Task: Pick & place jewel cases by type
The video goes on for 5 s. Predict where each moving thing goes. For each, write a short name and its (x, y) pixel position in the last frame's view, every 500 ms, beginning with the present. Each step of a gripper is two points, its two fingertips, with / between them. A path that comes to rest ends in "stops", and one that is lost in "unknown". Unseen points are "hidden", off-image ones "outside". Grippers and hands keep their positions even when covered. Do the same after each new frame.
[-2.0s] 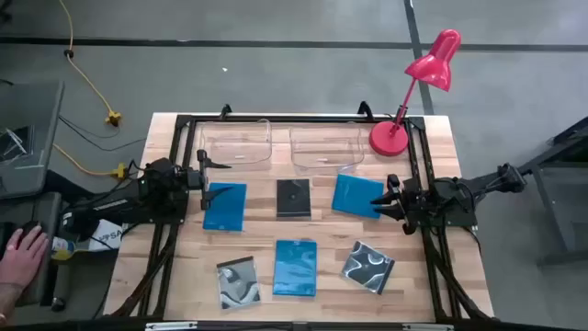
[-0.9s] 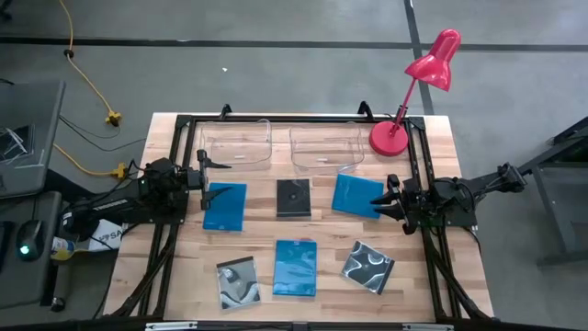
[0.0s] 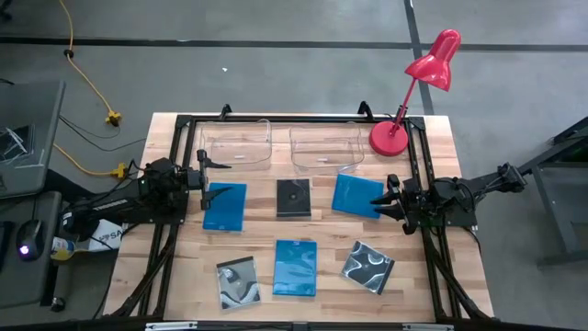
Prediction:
robot's left gripper: (232, 170)/(233, 189) (232, 170)/(233, 188) (232, 170)/(233, 189) (231, 165)/(233, 183) (232, 168)/(232, 181) (231, 168)/(231, 176) (231, 168)/(231, 176) (226, 157)/(225, 167) (236, 148)/(238, 162) (250, 160)/(257, 168) (260, 180)/(269, 186)
robot's right gripper: (373, 209)/(371, 203) (372, 209)/(371, 203) (372, 209)/(371, 203) (372, 209)/(371, 203) (373, 202)/(371, 196) (377, 188)/(375, 184) (382, 183)/(379, 180) (390, 171)/(388, 167) (375, 164)/(376, 158) (360, 163)/(365, 159) (345, 186)/(350, 183)

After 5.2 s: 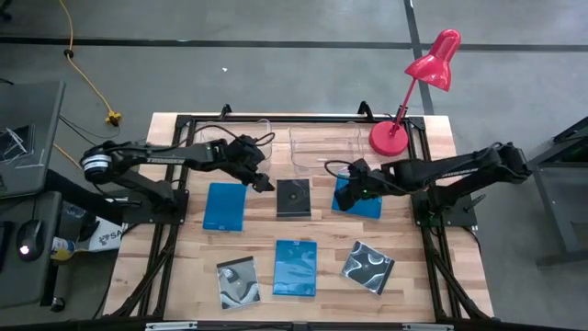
robot's left gripper: (265, 184)/(274, 189) (261, 193)/(272, 194) (266, 197)/(278, 196) (269, 199)/(281, 198) (269, 198)/(281, 197) (272, 195)/(283, 194) (273, 200)/(284, 200) (273, 204)/(284, 203) (274, 207)/(286, 207) (280, 208)/(292, 209) (278, 208)/(290, 210)
robot's right gripper: (340, 193)/(345, 190) (335, 196)/(339, 195) (334, 195)/(338, 194) (329, 201)/(333, 199) (317, 210)/(325, 208) (316, 203)/(325, 201) (316, 187)/(324, 186) (305, 191)/(313, 188) (306, 190)/(314, 187) (304, 190)/(312, 188) (300, 191)/(309, 189)

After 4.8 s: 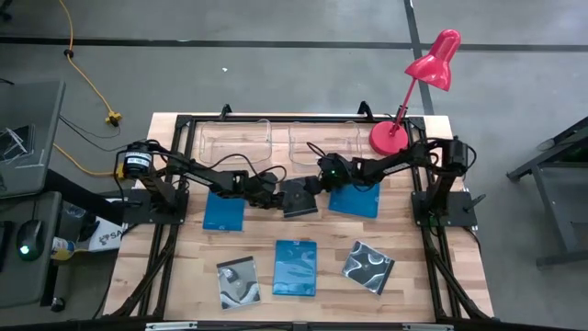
robot's right gripper: (301, 190)/(309, 188) (299, 190)/(307, 188) (298, 191)/(304, 189) (292, 190)/(297, 187) (293, 191)/(299, 188) (291, 192)/(295, 190) (291, 196)/(296, 194) (292, 197)/(297, 194) (292, 205)/(296, 202) (293, 209)/(298, 205) (297, 209)/(303, 206)

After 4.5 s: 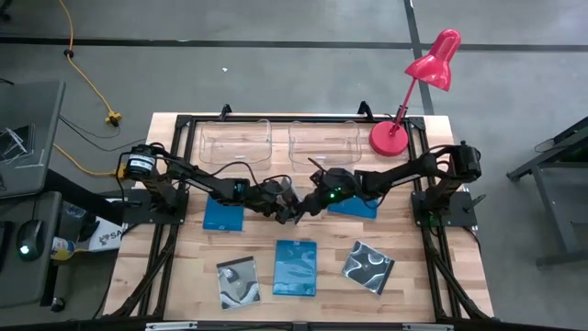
black jewel case: (291, 200) (294, 202) (296, 203) (299, 204) (299, 207) (300, 209) (302, 212) (302, 210) (301, 205) (305, 188) (320, 152)
robot's left gripper: (284, 207)/(293, 213) (283, 208)/(293, 214) (283, 208)/(293, 214) (283, 207)/(293, 214) (289, 200)/(296, 207) (291, 189)/(297, 196) (300, 183)/(304, 191) (315, 166)/(314, 175) (316, 131)/(312, 140) (313, 98)/(307, 109) (313, 102)/(305, 116)
robot's right gripper: (293, 209)/(298, 205) (297, 209)/(303, 206) (301, 214)/(304, 212) (302, 213)/(303, 213) (303, 217)/(303, 216) (304, 223)/(304, 223) (308, 224)/(308, 224) (308, 230)/(309, 229) (301, 233)/(301, 232) (310, 197)/(310, 196) (322, 162)/(322, 162)

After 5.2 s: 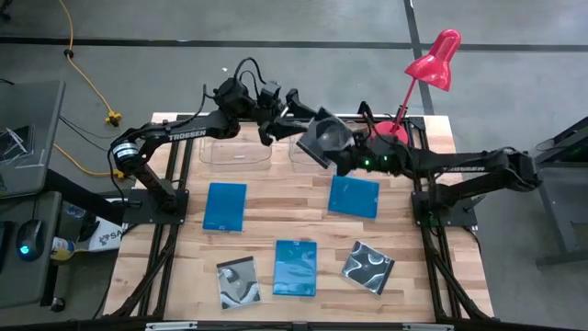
black jewel case: (325, 138) (324, 136) (323, 134) (322, 133) (322, 135) (321, 136) (319, 137) (328, 104) (351, 58) (359, 66) (390, 110)
robot's left gripper: (317, 115)/(307, 129) (310, 117)/(297, 132) (310, 124)/(296, 139) (314, 129)/(304, 142) (316, 126)/(308, 139) (316, 125)/(308, 137) (316, 125)/(307, 138) (299, 97)/(288, 113) (287, 84)/(276, 102) stops
robot's right gripper: (323, 153)/(323, 153) (332, 143)/(332, 143) (330, 136)/(331, 136) (325, 143)/(326, 142) (325, 145)/(326, 145) (321, 150)/(322, 150) (322, 147)/(322, 146) (329, 117)/(329, 117) (346, 80)/(346, 79) (351, 85)/(351, 84) (377, 133)/(376, 132)

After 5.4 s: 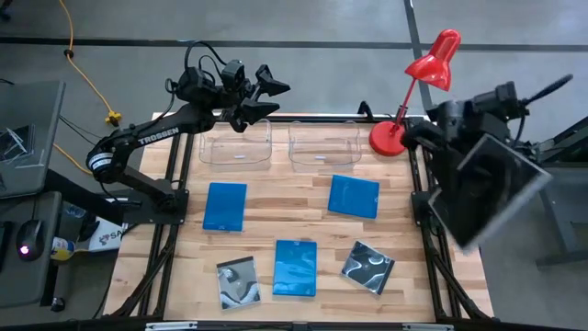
black jewel case: (490, 191) (461, 179) (366, 112) (337, 110) (326, 126) (315, 141) (316, 140) (317, 140) (318, 145) (320, 144) (323, 144)
robot's right gripper: (457, 200)/(455, 199) (429, 183)/(427, 182) (340, 116)/(341, 116) (330, 144)/(331, 143) (320, 142)/(320, 141) (318, 152)/(318, 151) (317, 152)/(318, 152) (320, 149)/(321, 149) (318, 157)/(319, 157) stops

